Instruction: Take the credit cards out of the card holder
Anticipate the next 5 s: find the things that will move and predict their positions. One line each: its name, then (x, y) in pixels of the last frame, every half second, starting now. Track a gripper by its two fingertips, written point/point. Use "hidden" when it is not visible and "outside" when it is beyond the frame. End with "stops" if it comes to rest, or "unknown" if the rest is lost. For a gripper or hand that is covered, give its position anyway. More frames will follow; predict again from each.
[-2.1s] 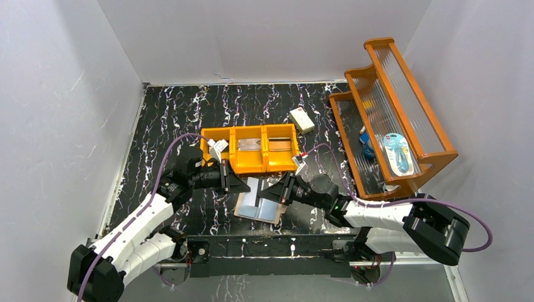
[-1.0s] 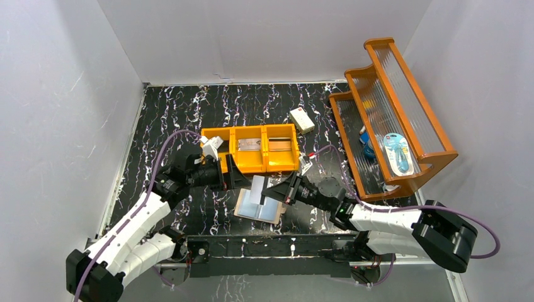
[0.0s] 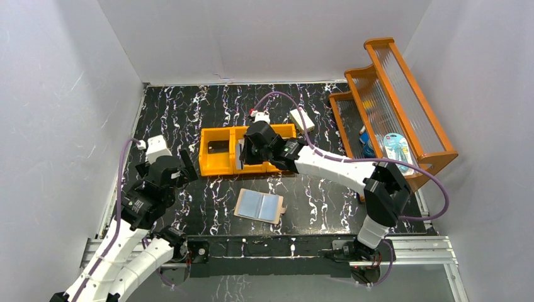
silver card with black stripe: (242, 155) (239, 153) (249, 151) (252, 139) (246, 145) hidden hidden hidden hidden (250, 144) (250, 144)
robot's right gripper: (241, 157)/(241, 157) (239, 153)/(239, 153) (253, 151)/(253, 151) (258, 132)/(258, 132) (251, 144)/(251, 144) (248, 141)/(248, 141) (249, 141)/(249, 141) (251, 149)/(252, 141) (244, 143)/(253, 128) (244, 166)/(262, 162) (247, 191)/(267, 193)

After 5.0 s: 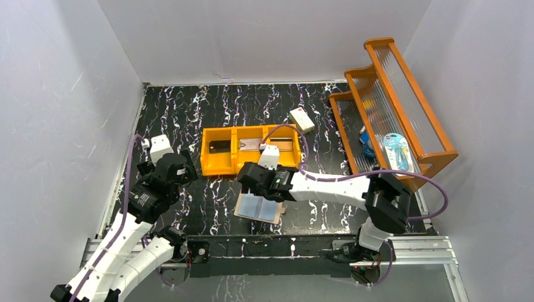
robot's left gripper: (159, 175)/(186, 167) (157, 175)/(184, 167) (157, 175)/(184, 167) (158, 176)/(185, 167) (207, 186)/(227, 181) (230, 198)/(245, 194) (240, 204)/(254, 202) (242, 204)/(257, 203) (248, 202)/(260, 201) (253, 204)/(262, 203) (258, 206)/(264, 205)
robot's right gripper: (246, 185)/(267, 186) (243, 194)/(262, 196) (244, 198)/(260, 200) (249, 198)/(255, 199) (251, 199)/(256, 200) (251, 198)/(256, 201) (252, 199)/(258, 202) (253, 199)/(258, 203) (254, 198)/(258, 203) (254, 196)/(261, 203) (261, 193)/(272, 201)

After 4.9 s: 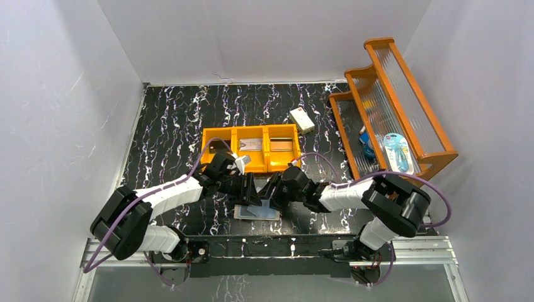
robot's left gripper: (254, 204)/(262, 203) (264, 207)/(270, 207) (261, 204)/(270, 205) (209, 187)/(228, 182) (186, 178)/(210, 171) (185, 177)/(209, 170) (184, 177)/(208, 169) (184, 177)/(208, 170) (184, 177)/(208, 169) (184, 177)/(208, 169) (208, 182)/(227, 177)
robot's right gripper: (255, 196)/(264, 203) (266, 191)/(279, 200) (280, 188)/(289, 195) (260, 186)/(274, 192) (245, 199)/(261, 201) (242, 199)/(258, 201) (245, 202)/(261, 202) (245, 201)/(263, 201) (244, 202)/(262, 202) (247, 202)/(262, 202) (248, 200)/(260, 203)

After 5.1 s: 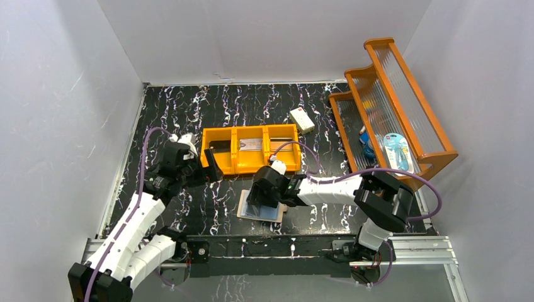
robot's left gripper: (201, 179)/(222, 174) (233, 203)/(247, 198) (243, 208)/(250, 207) (249, 205)/(250, 205) (251, 209)/(251, 209) (251, 208)/(254, 208) (263, 209)/(268, 209) (260, 208)/(266, 209) (243, 205)/(254, 205) (244, 204)/(257, 204) (253, 204)/(266, 204)
robot's right gripper: (248, 200)/(260, 203) (248, 199)/(259, 203) (248, 199)/(259, 203) (248, 199)/(260, 203) (249, 197)/(265, 202) (260, 194)/(276, 200) (273, 191)/(288, 199) (277, 188)/(289, 196) (270, 193)/(281, 198) (267, 204)/(276, 208) (271, 204)/(278, 209)

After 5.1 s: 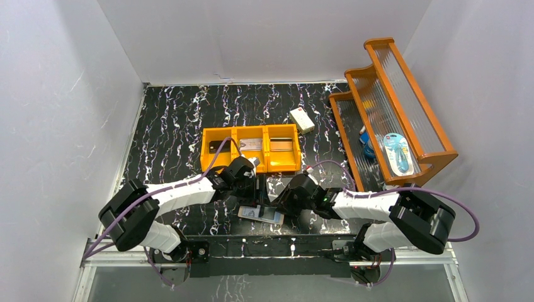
black card: (268, 208) (268, 207) (267, 207) (267, 207) (265, 206) (264, 206) (264, 205) (262, 204) (259, 201) (258, 199) (255, 194)
robot's left gripper: (258, 205)/(270, 205) (261, 209)/(269, 207) (262, 211)/(264, 210) (264, 211)/(264, 210) (260, 208)/(260, 208) (262, 209)/(265, 208) (263, 208)/(263, 208) (260, 205)/(260, 205) (258, 203)/(258, 203) (257, 202)/(257, 202) (250, 192)/(250, 192)
robot's right gripper: (271, 204)/(277, 209) (271, 204)/(277, 209) (272, 204)/(277, 209) (272, 204)/(277, 209) (272, 204)/(277, 209) (272, 204)/(277, 209) (271, 203)/(277, 209) (272, 200)/(280, 205) (264, 196)/(272, 200) (264, 197)/(275, 201) (267, 194)/(282, 199)

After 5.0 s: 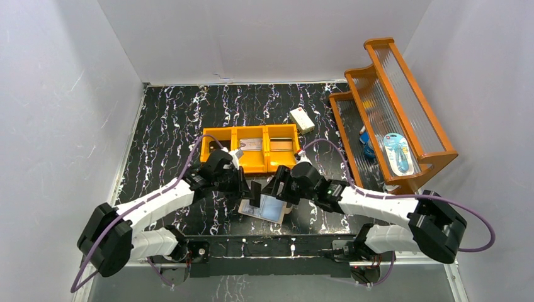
black card: (255, 194) (248, 186) (249, 181) (256, 181) (259, 182) (261, 184) (262, 186) (262, 181) (262, 170) (252, 159) hidden
robot's left gripper: (254, 196)/(254, 196) (246, 188)/(246, 188) (249, 185)/(249, 185) (256, 184)/(256, 184) (258, 185)/(258, 185) (259, 186)/(259, 186) (241, 189)/(256, 185) (200, 178)/(225, 175) (181, 177)/(205, 170) (173, 175)/(197, 166) (168, 175)/(192, 165)
robot's right gripper: (262, 190)/(277, 196) (272, 192)/(286, 197) (271, 193)/(278, 196) (262, 186)/(265, 188) (263, 182)/(264, 183) (265, 184)/(265, 184) (267, 186)/(267, 186) (266, 175)/(266, 175) (262, 169)/(262, 169) (250, 156)/(250, 156) (248, 150)/(248, 150)

